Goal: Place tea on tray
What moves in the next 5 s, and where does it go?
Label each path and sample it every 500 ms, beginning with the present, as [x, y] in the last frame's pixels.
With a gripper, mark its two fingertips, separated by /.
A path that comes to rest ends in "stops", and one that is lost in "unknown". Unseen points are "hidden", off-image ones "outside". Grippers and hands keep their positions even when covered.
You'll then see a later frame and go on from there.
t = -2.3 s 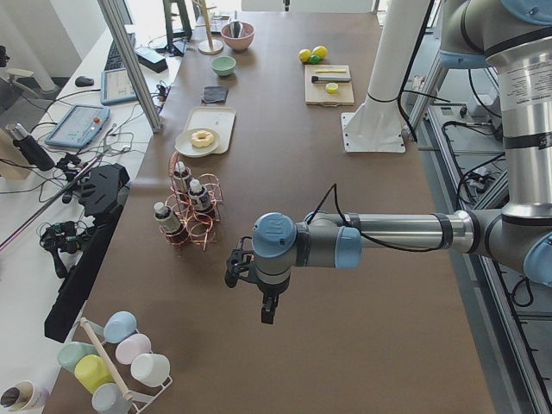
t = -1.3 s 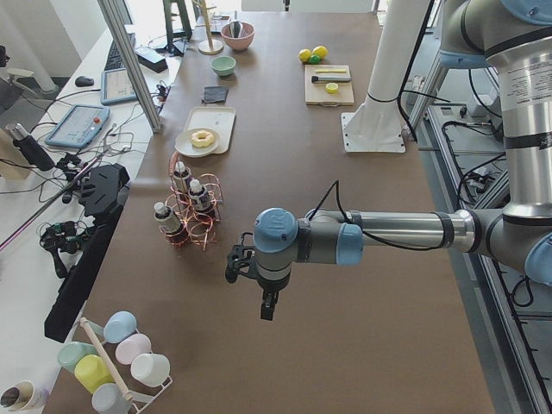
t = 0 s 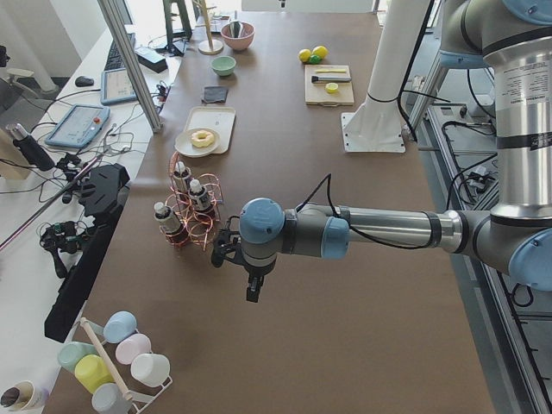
robot's left gripper: [255, 295]/[262, 264] [249, 279]/[258, 248] [224, 241]/[236, 212] [214, 222]/[224, 197] [212, 207]/[220, 186] [204, 194]/[211, 176] [199, 193]/[207, 176] [197, 193]/[204, 177] [195, 192]/[202, 176] stops

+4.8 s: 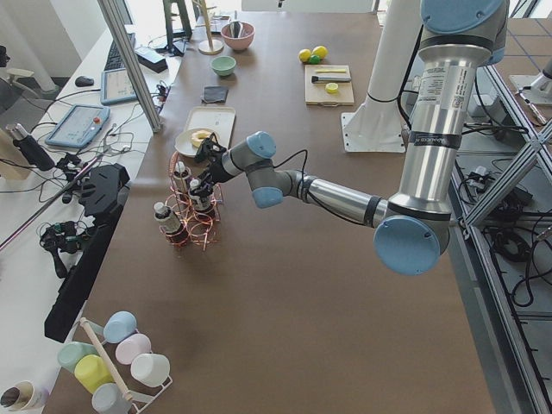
tea bottle with white cap: [201, 199] [201, 199] [201, 199] [201, 199] [201, 199] [201, 199] [200, 194] [196, 176] [202, 161] [218, 148] [235, 134]
robot's left gripper: [193, 194]/[200, 179] [192, 193]/[198, 179] [189, 192]/[195, 179] [189, 194]/[194, 181] [186, 191]/[192, 180] [187, 191]/[191, 183] [183, 183]/[187, 176] [176, 166]/[180, 158] [177, 145]/[181, 137] [195, 138]/[199, 131] [220, 116]/[224, 110]

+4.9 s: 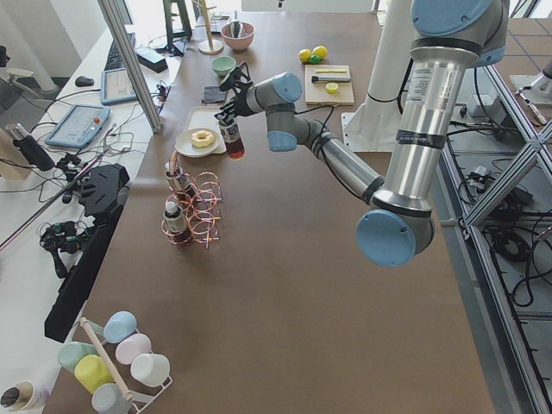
tea bottle with white cap: [231, 137] [259, 115] [274, 111] [277, 114] stops
robot's left gripper: [216, 119]/[221, 113] [250, 98]/[254, 93] [268, 94]/[272, 91] [270, 96]/[274, 93] [270, 97]/[274, 92] [266, 84]/[276, 72] [255, 97]/[264, 82] [250, 155]/[258, 137] [253, 234]/[262, 212] [249, 269]/[260, 245] [251, 277]/[262, 252]
robot's right gripper: [277, 21]/[274, 14] [277, 21]/[274, 14] [277, 21]/[274, 14] [277, 21]/[274, 14] [277, 21]/[274, 14] [277, 21]/[274, 14] [273, 20]/[270, 14] [270, 23]/[268, 18] [262, 32]/[261, 28] [252, 55]/[251, 50] [263, 83]/[262, 77]

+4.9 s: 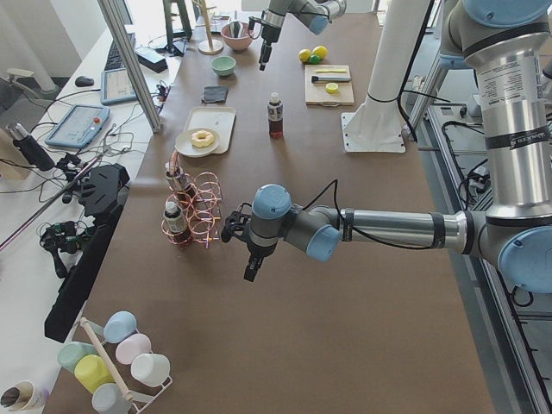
tea bottle with white cap: [275, 116] [275, 116] [275, 116] [275, 116] [275, 116] [275, 116] [275, 116] [275, 116] [275, 116] [273, 115] [263, 108]
robot's right gripper: [260, 81]/[259, 75] [273, 96]/[273, 87] [275, 104]/[276, 93] [274, 108]/[275, 97] [273, 110]/[274, 100] [273, 111]/[274, 102] [273, 111]/[273, 102] [270, 113]/[271, 104] [270, 113]/[270, 105] [270, 111]/[270, 107] [261, 103]/[262, 100]

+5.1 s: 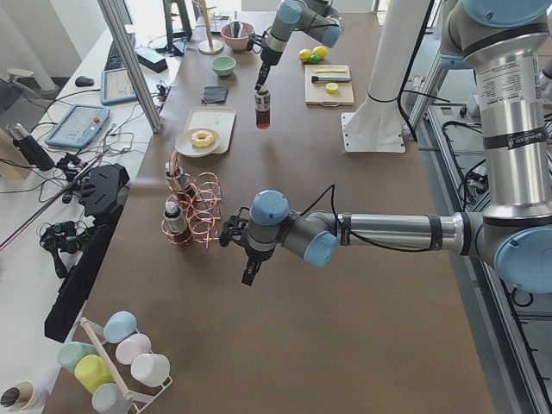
tea bottle with white cap: [262, 107] [241, 104] [219, 100] [210, 100] stops
robot's left gripper: [249, 281]/[260, 256] [251, 282]/[262, 257] [257, 283]/[267, 257] [258, 284]/[268, 258] [258, 284]/[268, 258] [258, 284]/[267, 257] [257, 283]/[267, 257] [262, 288]/[270, 260] [264, 292]/[270, 263] [245, 294]/[255, 264] [232, 295]/[244, 264]
robot's right gripper: [258, 101]/[259, 98] [228, 88]/[230, 84] [205, 91]/[207, 88] [201, 95]/[203, 91] [202, 97]/[204, 93] [202, 97]/[204, 93] [200, 96]/[205, 86] [195, 77]/[201, 69] [211, 37]/[216, 32] [248, 22]/[248, 16] [278, 21]/[275, 13]

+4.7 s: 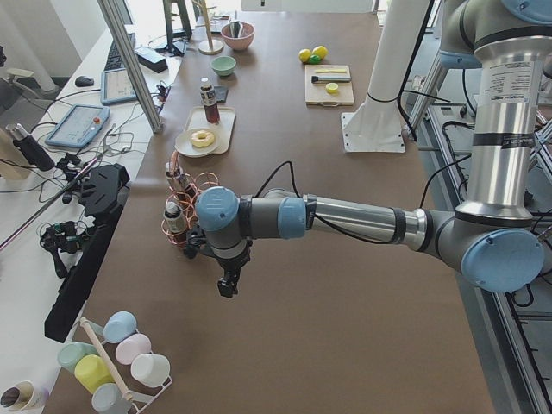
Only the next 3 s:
robot's left gripper: [235, 292]/[247, 262] [235, 298]/[246, 267] [245, 308]/[254, 276] [258, 319]/[265, 286] [267, 326]/[273, 293] stops
robot's right gripper: [260, 20]/[258, 13] [281, 22]/[279, 14] [282, 24]/[280, 17] stops

